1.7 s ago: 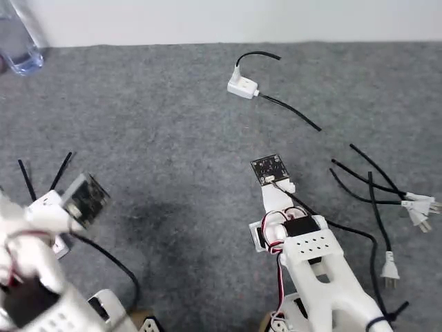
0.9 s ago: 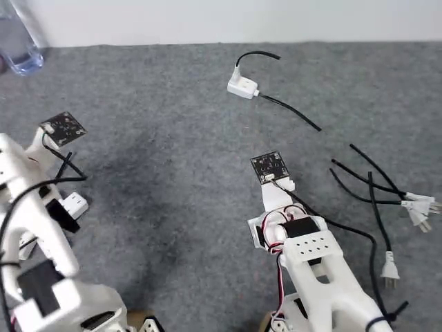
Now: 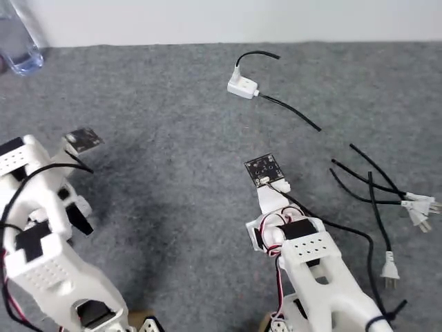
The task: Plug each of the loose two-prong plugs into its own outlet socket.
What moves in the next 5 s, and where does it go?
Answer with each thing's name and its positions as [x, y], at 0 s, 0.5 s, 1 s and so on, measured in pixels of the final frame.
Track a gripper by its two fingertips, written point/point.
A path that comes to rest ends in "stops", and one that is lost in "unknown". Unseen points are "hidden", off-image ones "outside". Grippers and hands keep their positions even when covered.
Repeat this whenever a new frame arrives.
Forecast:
white outlet socket with black cord: [74, 210] [77, 213] [92, 212] [143, 199] [184, 200] [213, 207] [213, 213] stops
left gripper: [65, 203]/[90, 234] [72, 205]/[85, 228] [88, 204]/[96, 225] [141, 190]/[145, 211] [185, 190]/[188, 211] [216, 197]/[218, 218] [219, 200]/[222, 227] [229, 186]/[243, 214] [191, 151]/[230, 175] [93, 132]/[153, 151] [67, 179]/[129, 187]
right gripper: [269, 226]/[291, 219] [269, 226]/[291, 219] [273, 225]/[295, 218] [297, 217]/[321, 216] [312, 213]/[338, 215] [322, 210]/[348, 214] [322, 210]/[348, 214] [322, 210]/[348, 214] [322, 211]/[348, 215] [325, 211]/[352, 216] [339, 215]/[366, 221]

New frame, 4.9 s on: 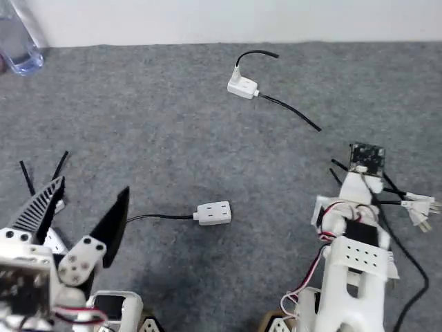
white two-prong plug with black cord: [389, 267] hidden hidden [389, 267] [389, 265] [381, 257] [370, 248] [351, 228] [314, 202] [286, 198] [287, 203]
left gripper: [64, 176]/[128, 186] [81, 188]/[132, 193] [97, 199]/[139, 201] [103, 203]/[144, 206] [104, 203]/[145, 206] [104, 203]/[145, 205] [104, 202]/[145, 205] stops
right gripper: [336, 212]/[363, 219] [352, 228]/[380, 231] [367, 245]/[396, 247] [376, 259]/[403, 260] [381, 264]/[400, 264] [374, 258]/[389, 257] [363, 248]/[378, 247] [344, 228]/[359, 228] [307, 202]/[321, 202] [279, 197]/[293, 199] [280, 200]/[295, 207]

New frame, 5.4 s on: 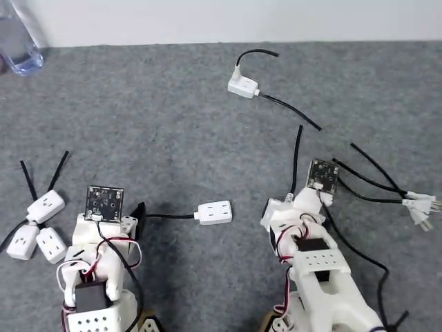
white two-prong plug with black cord: [286, 206] [286, 206] [286, 206] [286, 206] [286, 206] [286, 206] [284, 206] [282, 206] [265, 203] [262, 204] [261, 204]
right gripper: [278, 204]/[297, 211] [311, 210]/[339, 215] [301, 242]/[322, 221] [294, 247]/[314, 225] [289, 247]/[309, 223] [285, 221]/[300, 195] [282, 218]/[293, 197] [278, 215]/[287, 198] [267, 212]/[272, 194] [273, 222]/[271, 188] [273, 221]/[267, 188]

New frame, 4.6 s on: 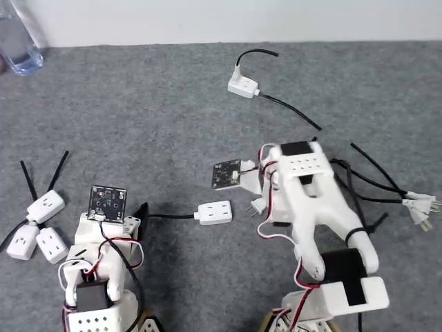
white two-prong plug with black cord: [261, 204] [261, 204] [261, 204] [261, 202] [263, 192] [264, 181] [263, 174] stops
right gripper: [275, 224]/[271, 187] [272, 221]/[266, 189] [269, 217]/[262, 191] [267, 212]/[259, 191] [267, 201]/[262, 182] [267, 191]/[265, 173] [265, 183]/[265, 167] stops

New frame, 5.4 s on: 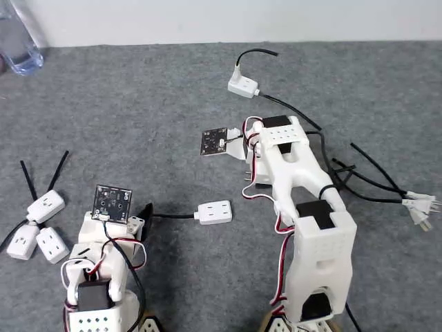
white two-prong plug with black cord: [262, 176] [263, 177] [242, 194] [237, 207] [237, 212] [233, 214] [234, 211] [234, 206] [233, 202] hidden hidden
left gripper: [111, 199]/[152, 203] [117, 197]/[157, 204] [129, 197]/[167, 208] [149, 185]/[184, 184] [174, 185]/[200, 178] [191, 195]/[209, 193] [191, 194]/[209, 190] [189, 192]/[210, 187] [182, 190]/[204, 182] [153, 188]/[173, 173] [124, 186]/[143, 163]
right gripper: [262, 184]/[262, 168] [263, 186]/[263, 170] [240, 202]/[243, 187] [233, 215]/[238, 200] [234, 219]/[239, 206] [230, 221]/[235, 207] [231, 218]/[236, 204] [231, 213]/[236, 199] [232, 210]/[235, 195] stops

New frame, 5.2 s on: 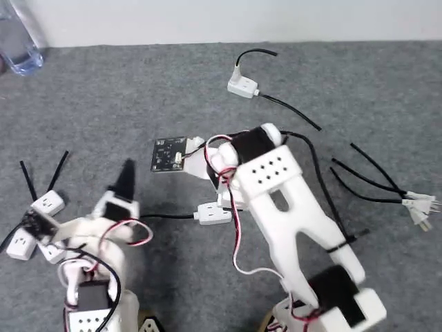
white two-prong plug with black cord: hidden [240, 199] [226, 201] [225, 201] [225, 201] [224, 201] [221, 203] stops
left gripper: [113, 185]/[131, 159] [108, 196]/[142, 182] [117, 198]/[153, 187] [117, 198]/[153, 188] [117, 198]/[153, 188] [117, 199]/[153, 188] [119, 198]/[155, 189] stops
right gripper: [233, 209]/[232, 194] [242, 208]/[238, 193] [229, 210]/[223, 194] [229, 209]/[222, 194] [228, 209]/[221, 194] [227, 209]/[220, 194] [224, 210]/[217, 196] stops

